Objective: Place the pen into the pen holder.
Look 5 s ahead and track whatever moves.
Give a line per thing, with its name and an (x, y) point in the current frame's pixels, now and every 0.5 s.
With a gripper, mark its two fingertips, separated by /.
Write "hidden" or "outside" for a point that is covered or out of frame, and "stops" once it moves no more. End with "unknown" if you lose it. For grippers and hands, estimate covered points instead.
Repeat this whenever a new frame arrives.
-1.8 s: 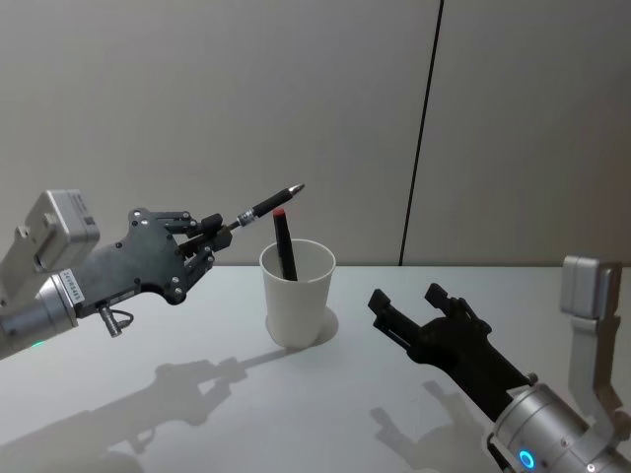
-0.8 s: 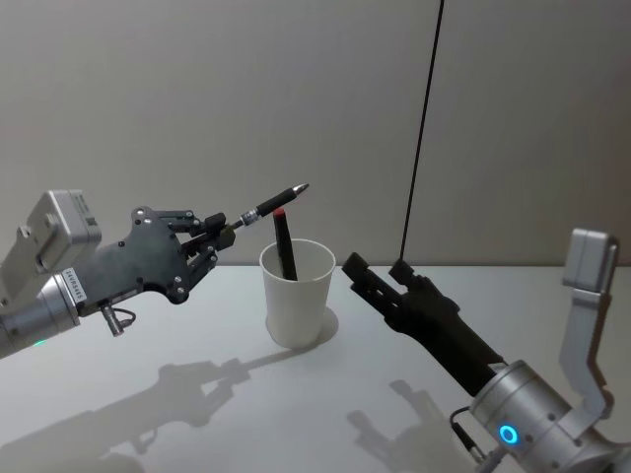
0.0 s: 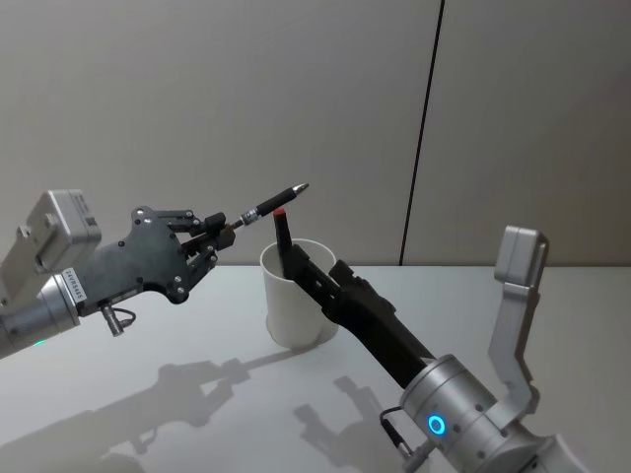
black pen with silver tip: (247, 218) (247, 218) (248, 222) (256, 239) (256, 246) stops
robot's left gripper: (224, 215)/(231, 228) (224, 215)/(231, 228) (225, 218)/(232, 231) (236, 236)/(242, 249) (236, 241)/(241, 254) stops
robot's right gripper: (295, 248)/(339, 262) (270, 239)/(311, 260) (258, 233)/(298, 256) (253, 231)/(294, 255) (256, 228)/(295, 254) (267, 224)/(298, 259) (258, 226)/(286, 264) (247, 218)/(278, 252) (256, 212)/(286, 244) (258, 206)/(286, 240) (259, 206)/(285, 241)

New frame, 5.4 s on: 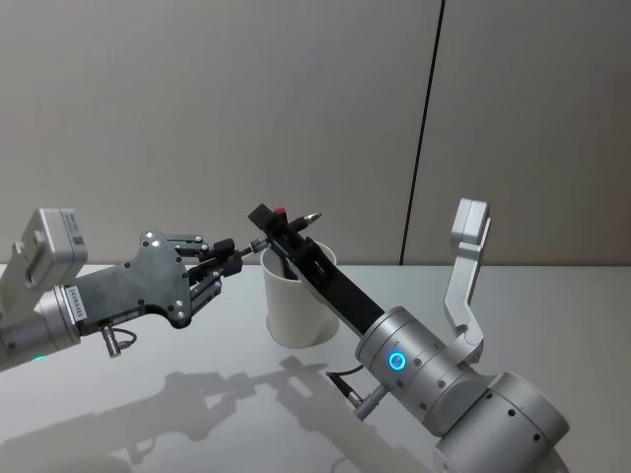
black pen with silver tip: (253, 246) (253, 246) (253, 246) (253, 246) (253, 247) (269, 235) (306, 202) (344, 170) (355, 161) (352, 176) (348, 181)
robot's left gripper: (234, 241)/(239, 254) (234, 241)/(239, 254) (234, 241)/(239, 254) (234, 241)/(239, 254) (232, 229)/(248, 265) (225, 214)/(254, 281) stops
robot's right gripper: (261, 209)/(281, 237) (268, 219)/(277, 230) (272, 223)/(276, 229) (272, 223)/(276, 229) (272, 223)/(276, 229) (273, 222)/(277, 227) (311, 193)/(316, 198) (358, 146)/(365, 149) (368, 129)/(376, 130) (359, 155)/(367, 155) (357, 153)/(365, 155)

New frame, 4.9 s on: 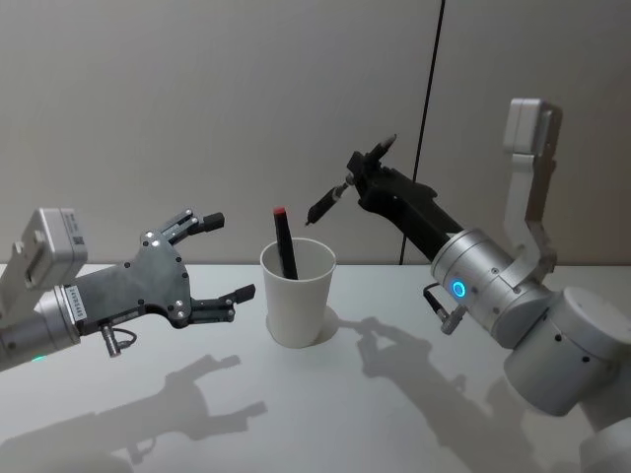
black pen with silver tip: (350, 180) (339, 182) (329, 202) (319, 223) (314, 233) (312, 236) (312, 256) (315, 278) (318, 284) stops
robot's right gripper: (358, 155)/(366, 156) (349, 157)/(357, 159) (336, 179)/(344, 181) (326, 199)/(334, 200) (319, 208)/(327, 209) (319, 210)/(326, 211) (315, 209)/(323, 210) (301, 206)/(331, 209) (296, 198)/(347, 205) (351, 143)/(402, 157) (361, 175)/(414, 183)

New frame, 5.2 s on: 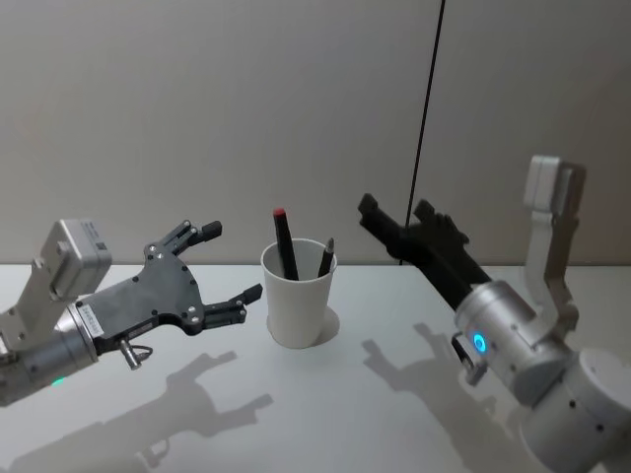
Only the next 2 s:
robot's left gripper: (220, 222)/(260, 282) (209, 234)/(257, 286) (190, 250)/(245, 294) (161, 269)/(223, 305) (142, 281)/(208, 313)
robot's right gripper: (368, 197)/(422, 201) (383, 252)/(442, 246) (393, 305)/(457, 289) (396, 323)/(460, 304) (396, 324)/(460, 304)

